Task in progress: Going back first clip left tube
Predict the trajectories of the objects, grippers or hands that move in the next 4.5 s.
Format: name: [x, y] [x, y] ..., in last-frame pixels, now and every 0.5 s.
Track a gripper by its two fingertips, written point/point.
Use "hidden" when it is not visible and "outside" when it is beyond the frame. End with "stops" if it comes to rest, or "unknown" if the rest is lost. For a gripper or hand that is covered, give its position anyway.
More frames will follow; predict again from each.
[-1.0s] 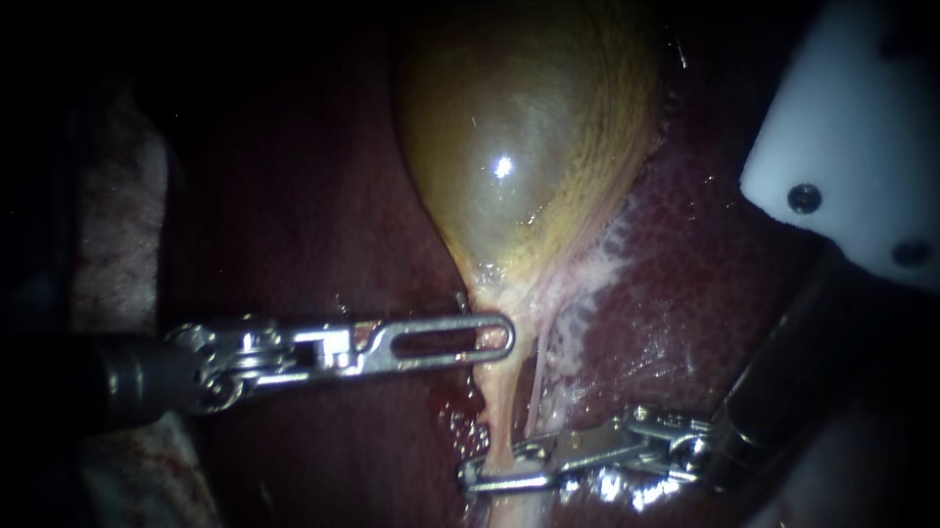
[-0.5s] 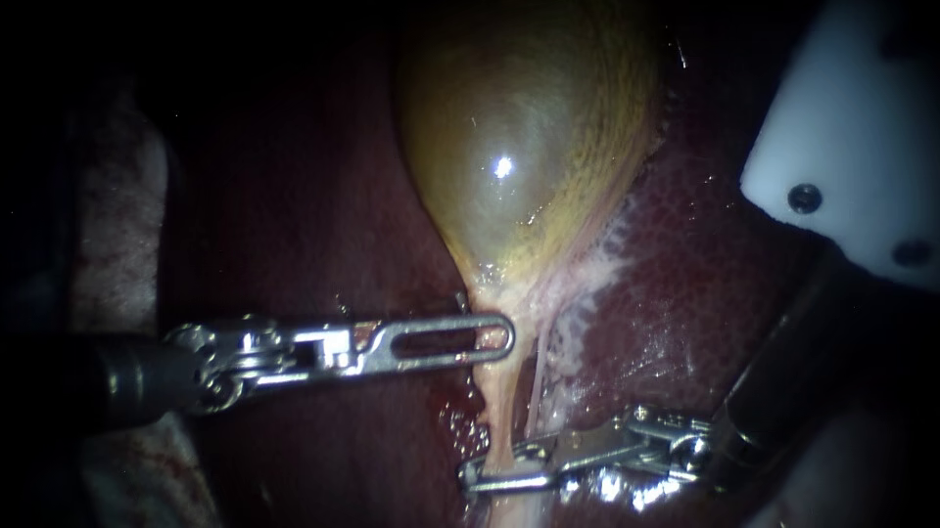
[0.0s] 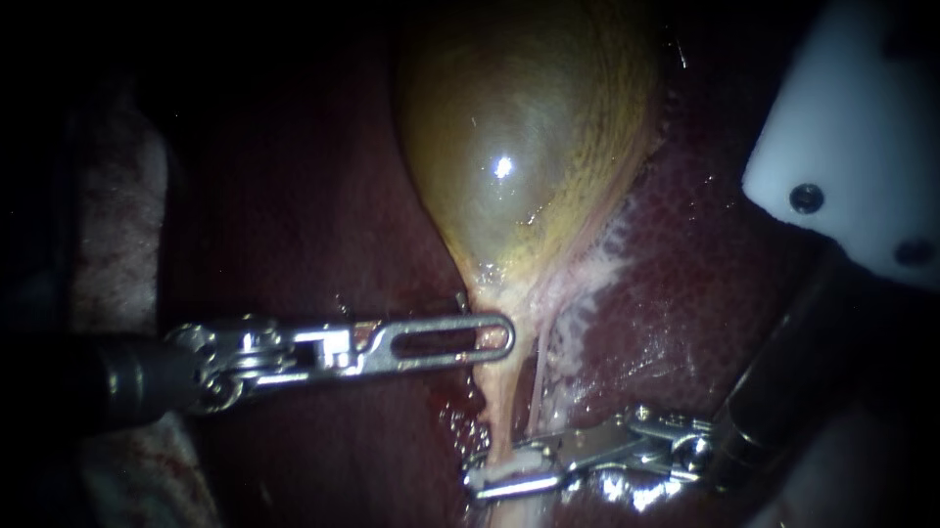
right gripper: [476, 496]/[468, 465] [491, 509]/[482, 453] [503, 502]/[496, 438] [523, 482]/[521, 415] [561, 469]/[549, 400] [606, 450]/[593, 379] [616, 441]/[606, 364] stops

